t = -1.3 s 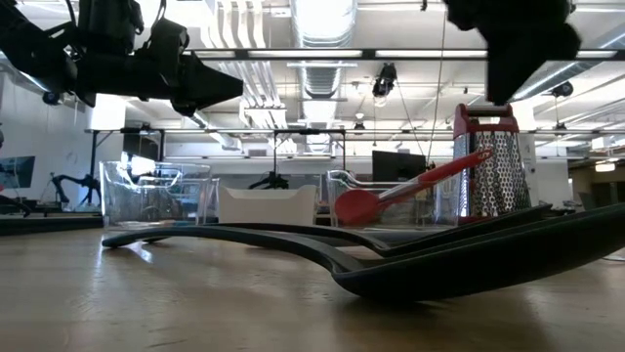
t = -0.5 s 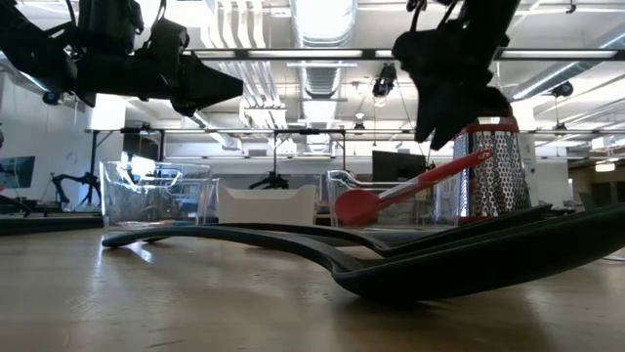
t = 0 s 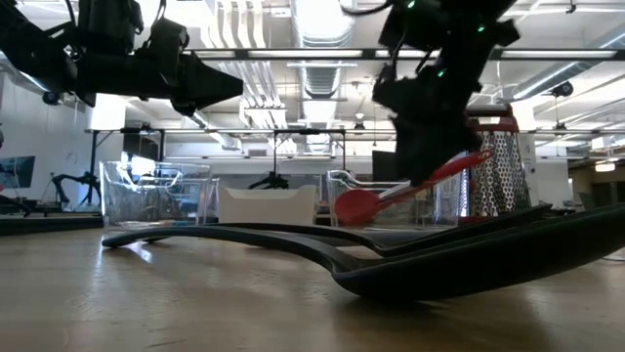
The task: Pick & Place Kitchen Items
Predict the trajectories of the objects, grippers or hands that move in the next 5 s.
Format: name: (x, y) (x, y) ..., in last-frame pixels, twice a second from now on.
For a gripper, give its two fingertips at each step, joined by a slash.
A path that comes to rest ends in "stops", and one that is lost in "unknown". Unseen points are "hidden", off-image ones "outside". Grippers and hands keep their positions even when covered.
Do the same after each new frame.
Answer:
robot's right gripper: (395, 180)/(410, 185) (376, 221)/(390, 219) (369, 237)/(379, 233) (378, 232)/(378, 232) (376, 215)/(376, 215) (391, 215)/(392, 215) (413, 230)/(423, 227) (427, 251)/(432, 250) (405, 225)/(406, 225) (406, 224)/(406, 224) (396, 229)/(404, 230)

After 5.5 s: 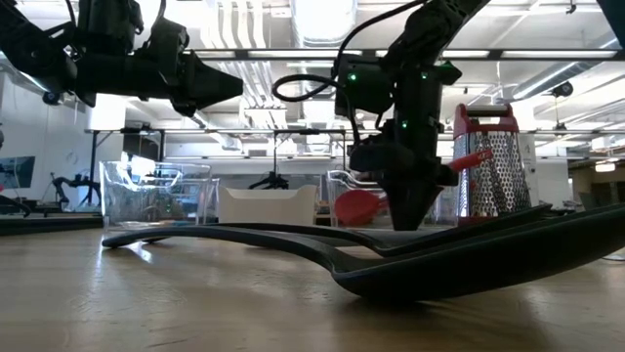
robot's left gripper: (243, 92)/(243, 85) (243, 92)/(243, 85) (243, 93)/(241, 86) (269, 125)/(264, 124) (299, 157)/(293, 158) (292, 159)/(284, 161) (283, 167)/(277, 172) (257, 177)/(251, 182) (246, 187)/(239, 192) stops
robot's right gripper: (408, 251)/(413, 250) (418, 253)/(419, 253) (418, 248)/(419, 249) (410, 239)/(410, 239) (413, 235)/(413, 235) (394, 192)/(394, 192) (355, 181)/(357, 184) (334, 214)/(338, 214) (326, 233)/(331, 232) (333, 236)/(337, 235) (335, 237)/(337, 236)

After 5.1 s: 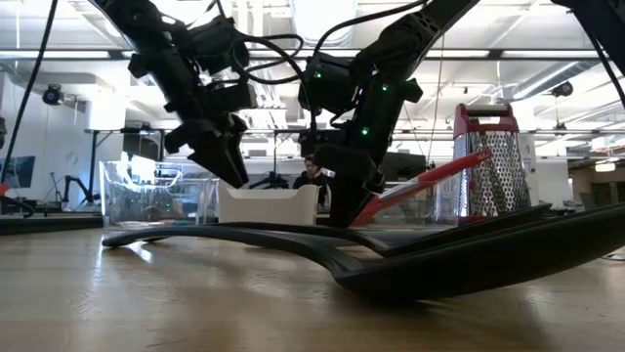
thin metal utensil: (383, 228) (374, 222) (368, 184) (347, 140) (300, 154) hidden hidden (256, 203) stops
robot's left gripper: (244, 181)/(238, 185) (232, 158)/(231, 158) (223, 130)/(224, 129) (219, 108)/(220, 106) (224, 95)/(224, 93) (225, 94)/(226, 92) (225, 95)/(226, 92) (225, 96)/(226, 94) (224, 99)/(225, 97) (225, 97)/(225, 95) (222, 101)/(220, 94)
robot's right gripper: (335, 237)/(337, 236) (325, 221)/(328, 221) (310, 178)/(312, 178) (282, 117)/(285, 118) (269, 143)/(271, 142) (261, 175)/(261, 175) (257, 160)/(257, 160) (292, 91)/(292, 91) (381, 34)/(381, 35) (469, 29)/(469, 30) (476, 53)/(476, 54)

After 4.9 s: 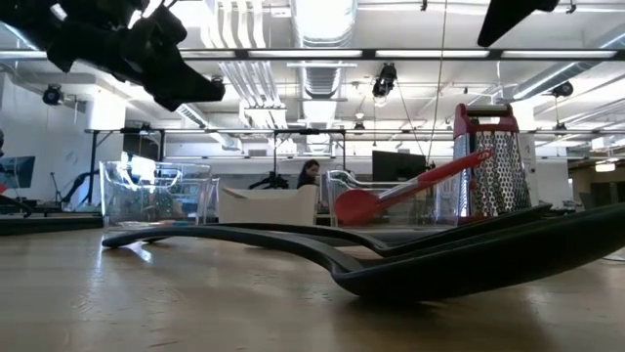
gray silicone spatula: (387, 239) (387, 239) (387, 239) (387, 239) (388, 237) (418, 152) (417, 53) (402, 30) stops
robot's left gripper: (222, 99)/(220, 94) (238, 109)/(234, 98) (246, 114)/(242, 104) (245, 114)/(241, 103) (244, 116)/(240, 105) (244, 116)/(240, 105) (259, 99)/(257, 87) (303, 48)/(299, 31) (370, 27)/(366, 7) (399, 2)/outside outside
robot's right gripper: (481, 48)/(482, 48) (434, 70)/(435, 74) (401, 126)/(405, 139) (369, 203)/(373, 204) (363, 254)/(366, 250) (374, 164)/(375, 165) (370, 14)/(373, 16) outside outside outside outside

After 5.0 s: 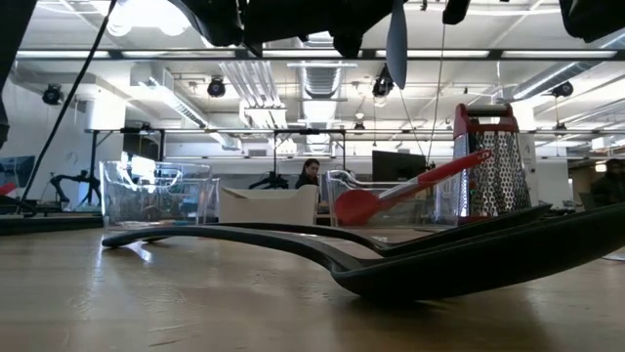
gray silicone spatula: (397, 29) (379, 47) (354, 67) (328, 88) (320, 92) (323, 86) (326, 88) (346, 101) (395, 96) (401, 122) (396, 156)
robot's left gripper: outside (394, 18)/(393, 13) (322, 76)/(321, 73) (301, 103)/(299, 102) (311, 104)/(309, 103) (312, 100)/(311, 98) (314, 100)/(312, 98) (323, 100)/(316, 98) (298, 85)/(294, 86) (298, 71)/(300, 70) (297, 57)/(300, 56)
robot's right gripper: outside outside outside outside (404, 29)/(405, 31) (397, 56)/(398, 58) (394, 56)/(394, 57) (412, 69)/(412, 70) (458, 62)/(459, 61) (453, 95)/(454, 95) (444, 133)/(446, 133)

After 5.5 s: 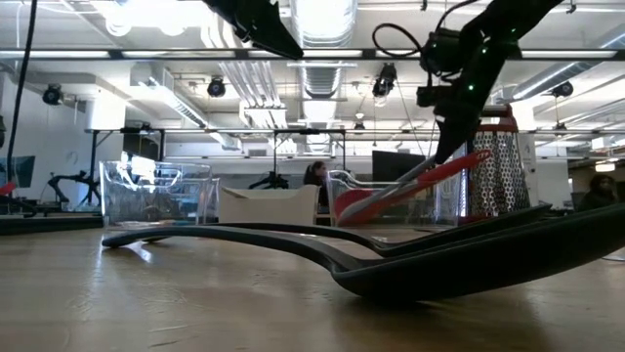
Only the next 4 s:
robot's left gripper: (297, 58)/(300, 56) (295, 60)/(298, 58) (284, 74)/(286, 73) (255, 130)/(248, 131) (269, 149)/(254, 153) (287, 189)/(269, 194) (285, 230)/(265, 237) (287, 234)/(273, 239) (276, 246)/(268, 248)
robot's right gripper: (436, 163)/(437, 163) (431, 154)/(436, 155) (444, 105)/(448, 114) (458, 64)/(458, 80) (442, 60)/(442, 76) stops

